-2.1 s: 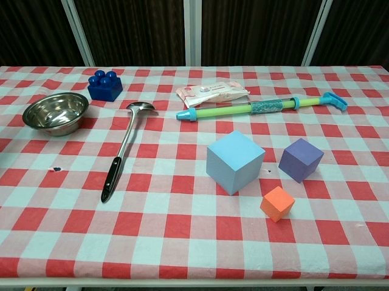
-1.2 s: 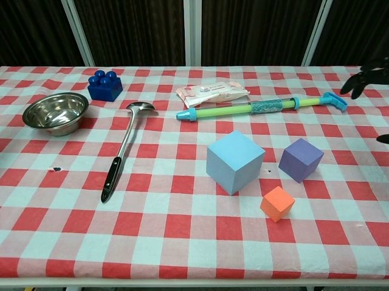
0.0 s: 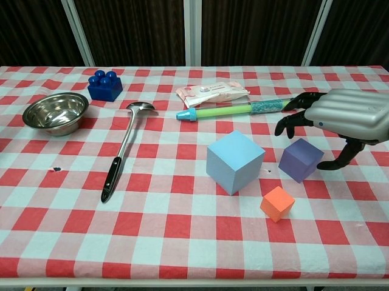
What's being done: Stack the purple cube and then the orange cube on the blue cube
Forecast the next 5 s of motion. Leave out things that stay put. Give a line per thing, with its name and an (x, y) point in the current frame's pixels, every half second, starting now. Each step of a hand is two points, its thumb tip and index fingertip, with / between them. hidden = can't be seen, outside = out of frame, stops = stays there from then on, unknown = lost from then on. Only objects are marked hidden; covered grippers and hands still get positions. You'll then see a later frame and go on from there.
purple cube: (301, 160) (301, 160) (303, 155) (287, 118) (263, 112) (249, 120) (245, 127) (246, 131) (245, 132) (243, 136) (243, 139)
five-fingered robot hand: (318, 166)/(277, 134) (312, 167)/(273, 137) (312, 162)/(275, 132) (298, 127)/(256, 90) (273, 120)/(228, 81) (258, 128)/(214, 90) (254, 135)/(209, 99) (253, 138)/(210, 102) (252, 139)/(210, 103) (250, 143)/(207, 107) (253, 142)/(205, 100)

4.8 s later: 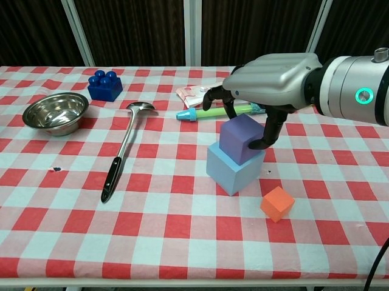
orange cube: (277, 204) (277, 204) (277, 204) (277, 204) (277, 204) (277, 204) (277, 204) (277, 204) (277, 204) (278, 204) (285, 201)
five-fingered robot hand: (250, 145)/(205, 109) (259, 135)/(204, 82) (321, 147)/(262, 82) (336, 200)/(284, 153) (320, 215)/(274, 175) (307, 217)/(266, 184) (299, 218)/(261, 188) (292, 214)/(259, 187) (288, 214)/(259, 192) (286, 213)/(261, 193) (292, 210)/(268, 190)

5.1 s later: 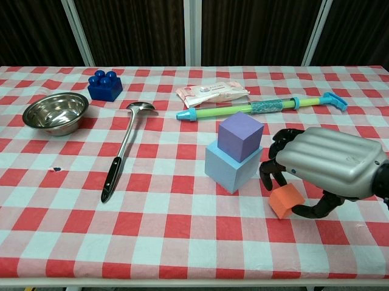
orange cube: (286, 201) (309, 162) (274, 120) (251, 103) (256, 105) (248, 113) (246, 116) (243, 112) stops
five-fingered robot hand: (293, 209)/(269, 189) (318, 171)/(290, 147) (282, 126)/(255, 107) (259, 105)/(234, 91) (263, 107)/(238, 96) (256, 114)/(231, 104) (252, 118)/(228, 107) (250, 113)/(226, 104) (251, 113)/(226, 103) (252, 118)/(227, 109) (279, 111)/(203, 64)

